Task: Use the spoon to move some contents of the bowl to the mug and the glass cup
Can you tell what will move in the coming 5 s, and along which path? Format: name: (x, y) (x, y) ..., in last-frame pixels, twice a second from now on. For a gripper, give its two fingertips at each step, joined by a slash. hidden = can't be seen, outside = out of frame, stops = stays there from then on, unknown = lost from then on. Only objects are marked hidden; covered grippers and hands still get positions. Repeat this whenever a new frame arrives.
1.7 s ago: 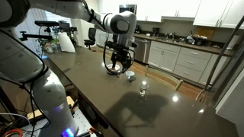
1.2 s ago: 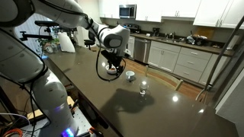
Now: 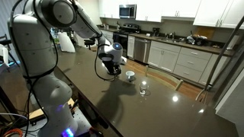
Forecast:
gripper: (117, 74)/(113, 68) (118, 75)/(114, 68) (119, 72)/(115, 66) (118, 73)/(115, 66) (117, 73)/(115, 65) (116, 72)/(114, 65) (114, 72)/(113, 66) (114, 70)/(113, 67) (114, 69)/(113, 69) (115, 72)/(114, 67) (117, 73)/(114, 66)

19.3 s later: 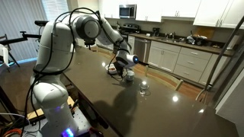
metal spoon: hidden hidden hidden (120, 68) (120, 68) (121, 67) (122, 65) (124, 65) (127, 66) (128, 66) (129, 67)
gripper: (116, 68)/(116, 68) (118, 66)/(118, 66) (119, 67)/(119, 66) (120, 68)/(119, 68) (121, 68)/(121, 67) (122, 66)/(122, 66) (123, 64)/(123, 63) (125, 64)/(125, 64) (129, 65)/(129, 65) (130, 67)/(130, 66) (132, 67)/(132, 67)

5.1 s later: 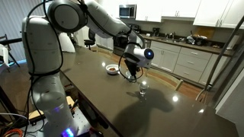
metal spoon: (130, 68) (131, 69) (132, 71) (132, 71) (132, 70) stops

